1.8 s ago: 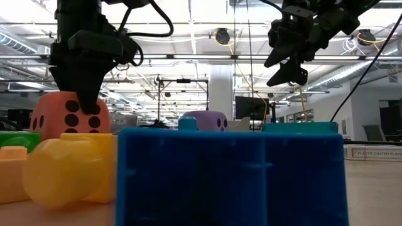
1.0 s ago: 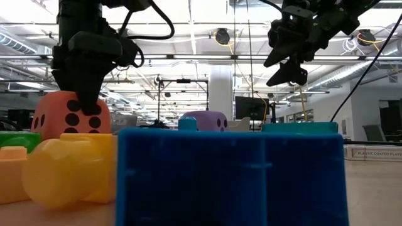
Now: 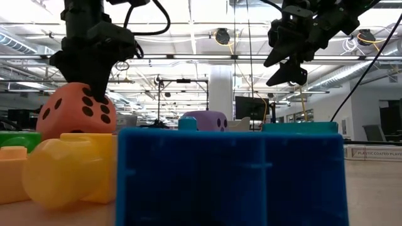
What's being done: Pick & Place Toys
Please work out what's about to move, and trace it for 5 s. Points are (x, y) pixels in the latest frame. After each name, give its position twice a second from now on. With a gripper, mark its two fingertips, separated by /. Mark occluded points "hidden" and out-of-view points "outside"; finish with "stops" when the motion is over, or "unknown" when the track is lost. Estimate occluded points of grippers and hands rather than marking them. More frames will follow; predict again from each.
red-orange foam die: (76, 117) (74, 117) (102, 105) (126, 81) (118, 74) (116, 92) (106, 99) (100, 113) (100, 118) (98, 122) (99, 123)
robot's left gripper: (84, 106)/(97, 103) (87, 104)/(93, 103) (111, 89)/(117, 86) (125, 67)/(132, 65) (114, 63)/(120, 61) (111, 81)/(117, 79) (100, 87)/(107, 85) (93, 102)/(100, 100) (89, 111)/(96, 108) (89, 110)/(100, 104) (103, 104)/(115, 94)
robot's right gripper: (264, 66)/(267, 84) (264, 66)/(267, 84) (264, 65)/(267, 84) (264, 65)/(267, 84) (263, 65)/(266, 83) (258, 59)/(262, 79) (256, 62)/(262, 81) stops

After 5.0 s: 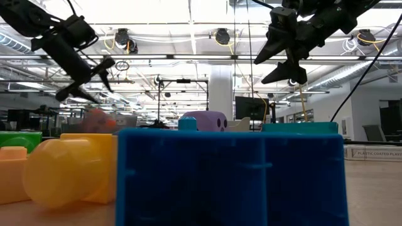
robot's left gripper: (103, 104)/(115, 94) (131, 59)/(134, 43) (143, 15)/outside (138, 10)/outside (111, 90)/(118, 80) (127, 117)/(123, 118) (129, 124)/(130, 121) (131, 141)/(131, 135) (123, 144)/(123, 137) (127, 140)/(130, 136) (118, 138)/(120, 133)
robot's right gripper: (255, 63)/(262, 81) (255, 63)/(262, 81) (255, 63)/(262, 81) (255, 63)/(262, 82) (244, 51)/(251, 70) (244, 50)/(250, 69) (245, 52)/(251, 70) (246, 52)/(251, 69) (249, 53)/(254, 72) stops

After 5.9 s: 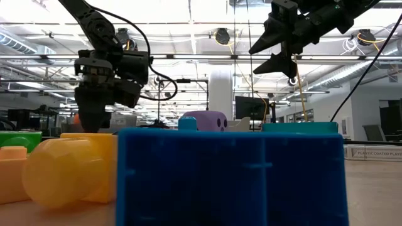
yellow building block: hidden hidden (96, 129) (145, 93) (203, 43) (218, 31) (220, 29) (227, 33) (256, 62) (280, 90) (286, 118)
robot's left gripper: (86, 137)/(86, 130) (85, 135)/(84, 131) (90, 125)/(90, 124) (144, 80)/(144, 80) (200, 32)/(200, 32) (210, 24)/(210, 23) (213, 21)/(213, 20) (214, 20)/(214, 17) (214, 31)/(216, 17) (223, 10)/outside (223, 9)/outside
robot's right gripper: (249, 53)/(254, 72) (249, 53)/(254, 72) (249, 53)/(254, 72) (248, 52)/(253, 71) (236, 9)/(236, 34) (224, 18)/(225, 41) (219, 22)/(220, 42) (220, 22)/(220, 34) (232, 38)/(232, 48) (283, 94)/(288, 97) (286, 121)/(291, 122)

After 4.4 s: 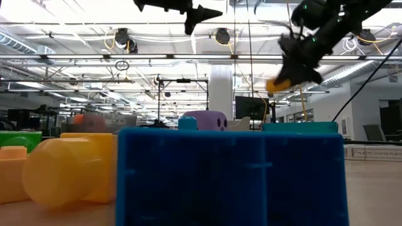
yellow building block: (278, 85) (285, 113) hidden hidden hidden hidden hidden hidden hidden hidden hidden
small blue block: hidden hidden hidden hidden hidden hidden hidden hidden hidden (187, 77) (203, 57)
robot's left gripper: (222, 12)/outside (223, 9)/outside (223, 14)/outside (220, 21)/(222, 3) (178, 59)/(187, 45) (136, 110)/(155, 105) (142, 126)/(160, 120) (136, 148)/(155, 144) (136, 151)/(150, 149) (175, 104)/(184, 96) (207, 56)/(213, 49)
robot's right gripper: (276, 87)/(281, 91) (284, 115)/(289, 117) (286, 126)/(295, 128) (266, 88)/(276, 100) (252, 60)/(257, 79) (251, 60)/(256, 79) (251, 60)/(256, 79) (251, 61)/(256, 79) (251, 62)/(256, 80) (248, 57)/(254, 77) (234, 36)/(240, 62)

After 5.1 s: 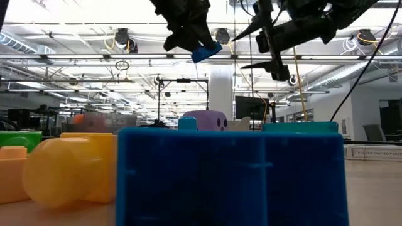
small blue block: (207, 52) (211, 51) (215, 48) (216, 48) (218, 44) (252, 63) (284, 94) (283, 112) (274, 126) hidden hidden
robot's left gripper: (208, 57)/(214, 50) (214, 55)/(219, 50) (218, 51)/(223, 47) (218, 52)/(223, 47) (213, 37)/(221, 25) outside outside outside outside outside (164, 54)/(169, 36)
robot's right gripper: (232, 41)/(240, 67) (222, 35)/(227, 61) (219, 36)/(223, 59) (217, 42)/(220, 56) (219, 41)/(220, 49) (251, 53)/(253, 60) (290, 92)/(294, 95) (279, 113)/(284, 115) (276, 117)/(287, 121) (261, 76)/(270, 89) (253, 60)/(260, 76)

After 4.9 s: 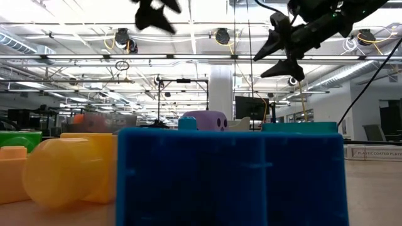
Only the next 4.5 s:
small green block: hidden hidden hidden hidden hidden (173, 90) (186, 65) (196, 47) (197, 47) (198, 57)
robot's left gripper: (176, 37)/(181, 17) (130, 115)/(146, 103) (132, 146)/(151, 139) (129, 150)/(146, 147) (124, 152)/(136, 151) (143, 135)/(151, 132) (193, 59)/(198, 55) (192, 56)/(196, 52) (194, 53)/(198, 50) (196, 53)/(200, 48)
robot's right gripper: (253, 61)/(261, 76) (254, 61)/(261, 76) (254, 62)/(261, 77) (254, 62)/(261, 77) (254, 63)/(262, 77) (252, 59)/(260, 75) (237, 24)/(241, 47) (214, 35)/(218, 58) (204, 40)/(207, 63) (205, 46)/(206, 52)

